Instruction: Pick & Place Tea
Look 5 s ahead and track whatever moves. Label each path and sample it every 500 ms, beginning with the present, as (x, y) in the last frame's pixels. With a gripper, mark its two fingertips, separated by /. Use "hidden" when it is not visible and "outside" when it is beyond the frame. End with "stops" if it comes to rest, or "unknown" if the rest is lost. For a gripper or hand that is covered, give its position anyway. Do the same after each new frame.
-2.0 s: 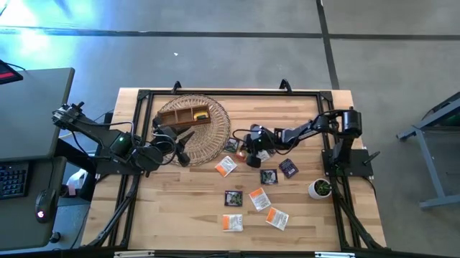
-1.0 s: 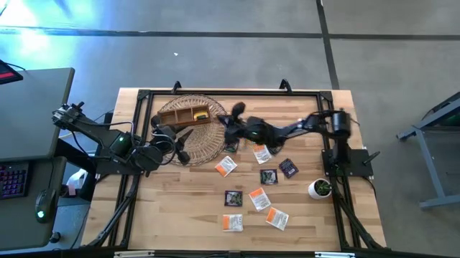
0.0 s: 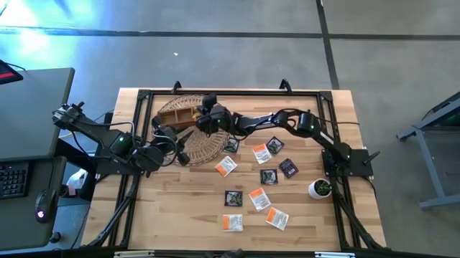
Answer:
robot's right gripper: (198, 107)/(198, 106) (199, 109)/(199, 107) (201, 108)/(201, 105) (203, 114)/(203, 110) (202, 108)/(202, 108) stops

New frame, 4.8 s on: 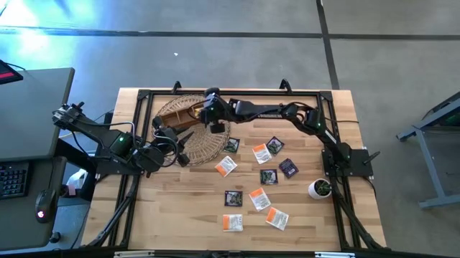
robot's left gripper: (191, 127)/(194, 132) (191, 127)/(194, 132) (191, 127)/(194, 132) (191, 127)/(194, 132) (191, 127)/(194, 132) (189, 125)/(193, 129) (189, 124)/(192, 128) (184, 118)/(188, 121) (181, 101)/(185, 103) (193, 102)/(196, 104) (196, 106)/(199, 108)
robot's right gripper: (205, 109)/(205, 109) (203, 114)/(203, 112) (210, 118)/(209, 112) (206, 125)/(206, 123) (207, 117)/(207, 117) (207, 116)/(207, 115) (203, 103)/(203, 103) (209, 102)/(209, 102) (234, 97)/(234, 97) (255, 115)/(255, 115) (266, 114)/(266, 114)

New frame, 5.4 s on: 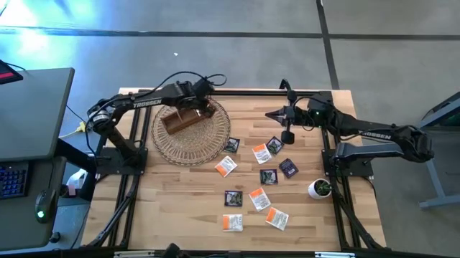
robot's left gripper: (201, 100)/(204, 102) (204, 112)/(206, 115) (199, 106)/(201, 110) (193, 103)/(196, 106) (197, 100)/(200, 103) (208, 107)/(210, 110) (210, 115)/(212, 118) (203, 107)/(205, 110) (197, 100)/(200, 103) (207, 101)/(210, 105) (200, 122)/(203, 126)

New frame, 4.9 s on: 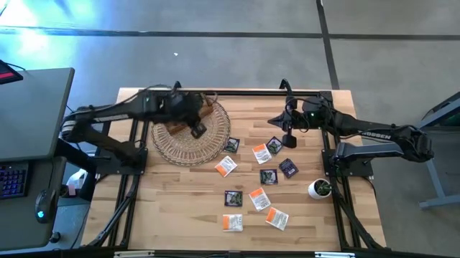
robot's left gripper: (200, 115)/(202, 119) (219, 143)/(221, 146) (233, 146)/(234, 149) (228, 142)/(230, 145) (227, 149)/(228, 153) (228, 148)/(228, 152) (228, 148)/(228, 153) (227, 149)/(228, 153) (227, 148)/(227, 150) (229, 149)/(229, 149) (235, 148)/(235, 148)
robot's right gripper: (268, 122)/(268, 122) (267, 120)/(267, 118) (265, 133)/(265, 127) (265, 139)/(265, 131) (245, 147)/(244, 139) (241, 136)/(242, 128) (242, 138)/(243, 130) (240, 145)/(240, 138) (239, 152)/(238, 144) stops

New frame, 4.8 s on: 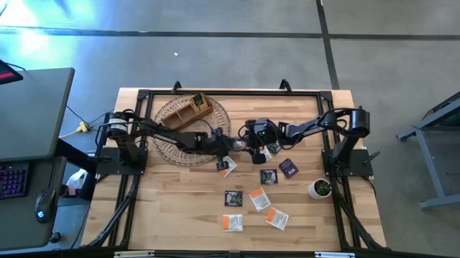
dark purple tea packet: (239, 144) (239, 145) (239, 145) (240, 146) (241, 149) (243, 152) (243, 152) (243, 152) (244, 153) (245, 152) (244, 149)
robot's left gripper: (232, 149)/(232, 149) (237, 145)/(237, 145) (237, 145)/(237, 145) (233, 137)/(233, 137) (237, 149)/(237, 149) (237, 155)/(237, 155) (237, 155)/(237, 155) (237, 155)/(237, 155) (238, 155)/(238, 155) (238, 155)/(238, 155) (242, 151)/(242, 151)
robot's right gripper: (239, 150)/(237, 142) (241, 150)/(239, 141) (241, 146)/(241, 145) (244, 156)/(242, 150) (243, 150)/(240, 143) (247, 143)/(246, 140) (249, 140)/(248, 138) (248, 138)/(248, 135) (255, 146)/(256, 143) (248, 151)/(250, 147) (248, 150)/(249, 147)

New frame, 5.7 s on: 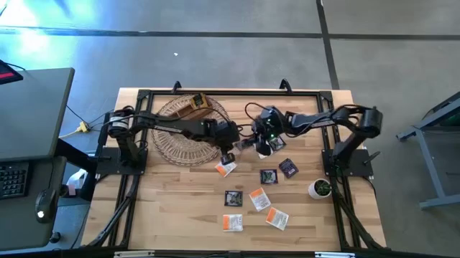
dark purple tea packet: (242, 145) (244, 140) (246, 140) (246, 139) (245, 139) (243, 138) hidden (184, 115) (182, 115) stops
robot's left gripper: (233, 147)/(233, 147) (237, 136)/(237, 139) (247, 133)/(248, 141) (248, 135)/(249, 141) (247, 138)/(247, 138) (242, 137)/(242, 137) (206, 100)/(206, 100) (190, 107)/(190, 107) (183, 109)/(183, 109) (180, 109)/(183, 110) (187, 105)/(194, 108)
robot's right gripper: (246, 142)/(246, 142) (253, 140)/(252, 140) (250, 141)/(250, 141) (247, 140)/(247, 140) (247, 141)/(247, 140) (251, 132)/(252, 125) (259, 125)/(261, 118) (256, 130)/(257, 124) (253, 131)/(254, 124) (252, 135)/(253, 128) (251, 135)/(251, 129)

